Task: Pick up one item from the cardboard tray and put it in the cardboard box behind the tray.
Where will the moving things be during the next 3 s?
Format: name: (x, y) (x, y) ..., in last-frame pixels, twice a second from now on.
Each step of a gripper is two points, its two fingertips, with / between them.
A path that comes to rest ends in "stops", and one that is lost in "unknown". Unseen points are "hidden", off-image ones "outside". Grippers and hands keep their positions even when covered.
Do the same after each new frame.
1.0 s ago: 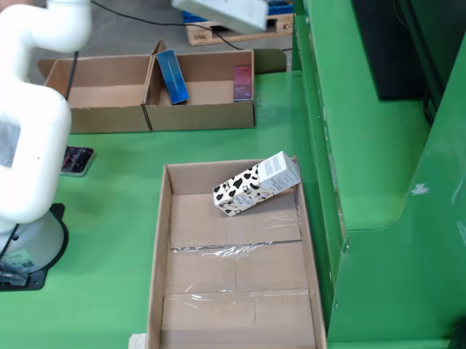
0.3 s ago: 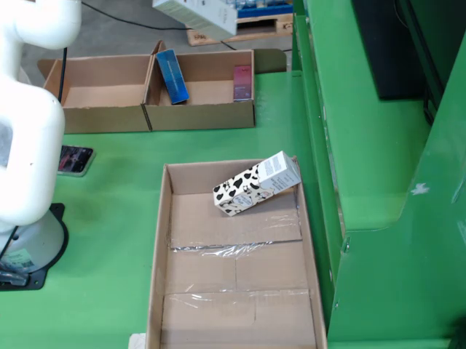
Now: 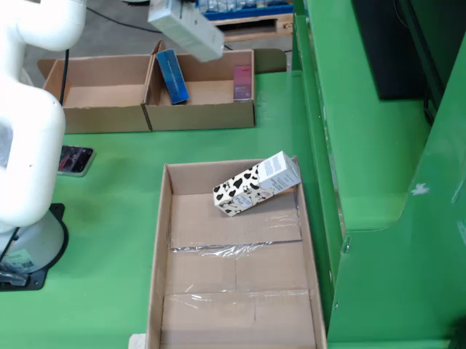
white carton: (186, 29) (172, 46) (189, 51) (214, 55) (195, 87) (192, 91) (192, 91)
cow-print carton: (256, 184) (256, 184) (256, 184) (256, 184) (254, 185) (253, 196) (253, 196)
robot's right gripper: (167, 5)/(187, 0) (152, 24)/(173, 22) (168, 27)/(185, 20) (199, 28)/(213, 19) (191, 30)/(215, 15) (181, 32)/(214, 9) (179, 32)/(214, 8)

